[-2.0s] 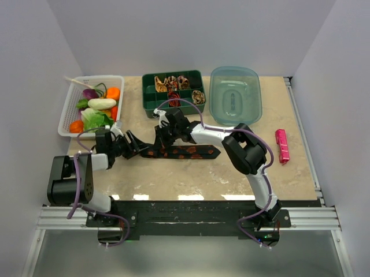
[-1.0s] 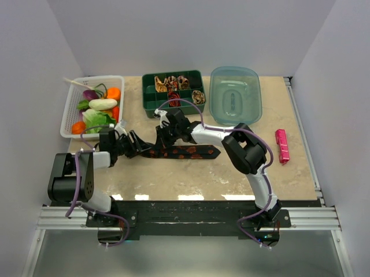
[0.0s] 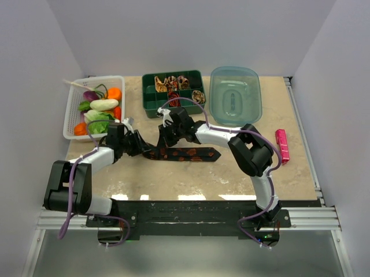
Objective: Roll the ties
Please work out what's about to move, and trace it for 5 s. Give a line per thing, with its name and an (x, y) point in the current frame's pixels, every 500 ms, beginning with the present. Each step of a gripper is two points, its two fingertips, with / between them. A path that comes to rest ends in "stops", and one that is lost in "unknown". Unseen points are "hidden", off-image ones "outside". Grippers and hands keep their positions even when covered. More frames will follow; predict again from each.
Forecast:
black tie with orange pattern: (180, 154) (180, 153) (180, 153) (181, 153) (179, 153) (174, 153) (172, 154) (174, 153) stops
robot's left gripper: (147, 150)/(150, 148) (146, 149)/(150, 148) (147, 145)/(152, 145) (152, 144)/(157, 144) (149, 145)/(155, 145) (143, 145)/(148, 145) (144, 148)/(149, 149) (150, 150)/(155, 151) (153, 148)/(165, 150) (150, 142)/(166, 142) (133, 144)/(149, 139)
robot's right gripper: (158, 147)/(158, 147) (158, 148)/(158, 148) (158, 153)/(158, 152) (157, 154)/(157, 154) (157, 151)/(158, 151) (164, 143)/(164, 143) (167, 143)/(167, 143) (167, 143)/(167, 143) (168, 144)/(168, 144) (168, 144)/(168, 144) (155, 146)/(155, 146)

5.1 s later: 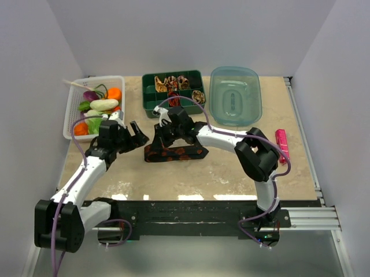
black tie with orange pattern: (176, 153) (176, 153) (177, 154) (177, 154) (177, 154) (176, 154) (174, 153) (171, 151) stops
robot's left gripper: (134, 144)/(148, 139) (141, 150)/(153, 145) (142, 156)/(154, 151) (144, 155)/(154, 150) (149, 154)/(156, 150) (153, 153)/(156, 152) (152, 153)/(155, 151) (145, 150)/(149, 149) (147, 149)/(152, 148) stops
robot's right gripper: (152, 147)/(152, 147) (154, 150)/(154, 150) (159, 154)/(159, 154) (159, 154)/(160, 154) (162, 153)/(162, 153) (162, 154)/(162, 154) (166, 148)/(166, 148) (166, 147)/(166, 147) (155, 148)/(155, 148) (155, 151)/(156, 151) (154, 152)/(155, 152)

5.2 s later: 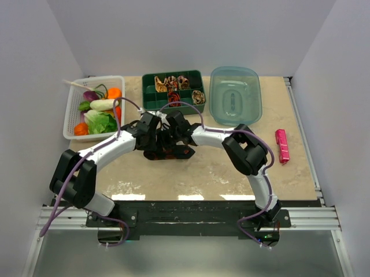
black tie with orange pattern: (168, 152) (164, 154) (162, 156) (162, 157) (162, 157) (163, 157) (163, 158) (163, 158) (161, 158) stops
robot's left gripper: (146, 147)/(152, 148) (142, 149)/(148, 149) (141, 151)/(146, 152) (145, 153)/(150, 155) (148, 154)/(154, 156) (151, 153)/(167, 158) (138, 147)/(155, 144) (139, 159)/(151, 152) (143, 159)/(153, 153) (145, 160)/(152, 155) (146, 159)/(150, 156)
robot's right gripper: (154, 152)/(155, 152) (164, 144)/(165, 144) (169, 142)/(169, 142) (172, 142)/(172, 142) (172, 142)/(172, 142) (173, 141)/(173, 141) (162, 148)/(163, 148) (155, 151)/(156, 151) (156, 154)/(156, 154) stops

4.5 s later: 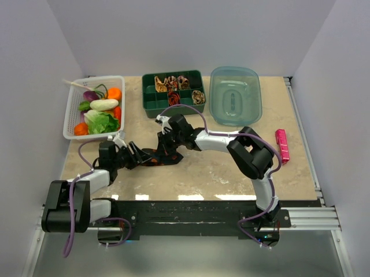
black tie with orange pattern: (161, 158) (159, 156) (157, 154) (155, 154) (154, 154) (152, 154) (148, 155) (145, 158) (144, 160) (145, 161) (147, 160)
robot's left gripper: (145, 160)/(151, 156) (145, 158)/(150, 156) (143, 153)/(149, 151) (141, 153)/(147, 151) (141, 153)/(148, 152) (139, 152)/(146, 152) (135, 152)/(142, 152) (130, 153)/(137, 153) (135, 157)/(141, 159) (143, 158)/(150, 160) (150, 153)/(165, 154)
robot's right gripper: (156, 155)/(156, 155) (156, 155)/(157, 155) (157, 156)/(157, 155) (155, 154)/(155, 153) (150, 155)/(150, 154) (150, 155)/(150, 155) (156, 149)/(156, 149) (163, 145)/(163, 145) (167, 145)/(167, 144) (168, 145)/(168, 145) (167, 141)/(167, 141)

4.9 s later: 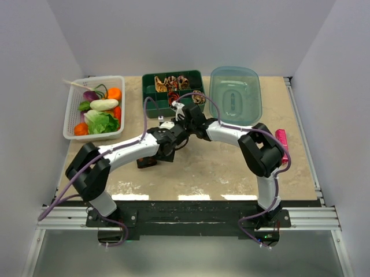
black tie with orange pattern: (147, 160) (147, 159) (147, 159) (146, 160) (148, 162) (150, 160) (151, 154) (153, 148) (155, 146) stops
robot's left gripper: (149, 155)/(164, 158) (133, 147)/(150, 143) (131, 160)/(144, 152) (136, 163)/(147, 155) (141, 161)/(149, 155) (145, 159)/(149, 156) (146, 155)/(150, 153) (149, 145)/(152, 145) (153, 143)/(155, 143) stops
robot's right gripper: (168, 140)/(168, 140) (154, 149)/(154, 148) (150, 149)/(150, 149) (150, 153)/(150, 153) (148, 152)/(149, 152) (148, 152)/(149, 152) (163, 129)/(172, 127) (160, 141)/(168, 138) (156, 141)/(163, 138) (156, 142)/(164, 140) (156, 144)/(162, 143)

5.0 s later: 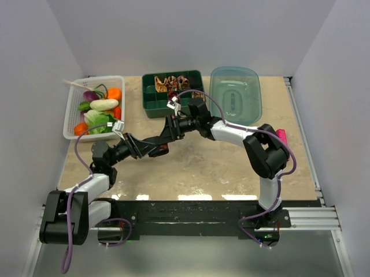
black tie with orange pattern: (157, 147) (157, 147) (157, 146) (157, 143) (157, 124) (162, 94) (173, 81) (184, 87) (186, 98) (187, 100) (188, 106)
robot's left gripper: (154, 144)/(157, 144) (153, 143)/(156, 144) (152, 142)/(156, 143) (145, 135)/(155, 136) (130, 123)/(144, 120) (122, 125)/(138, 120) (123, 120)/(140, 114) (125, 126)/(142, 121) (127, 137)/(144, 133) stops
robot's right gripper: (156, 144)/(162, 142) (158, 149)/(161, 150) (158, 148)/(159, 149) (158, 149)/(160, 149) (158, 129)/(161, 128) (161, 98)/(167, 97) (174, 83)/(181, 82) (182, 88)/(189, 86) (187, 98)/(193, 97) (187, 104)/(193, 102) (188, 110)/(195, 108)

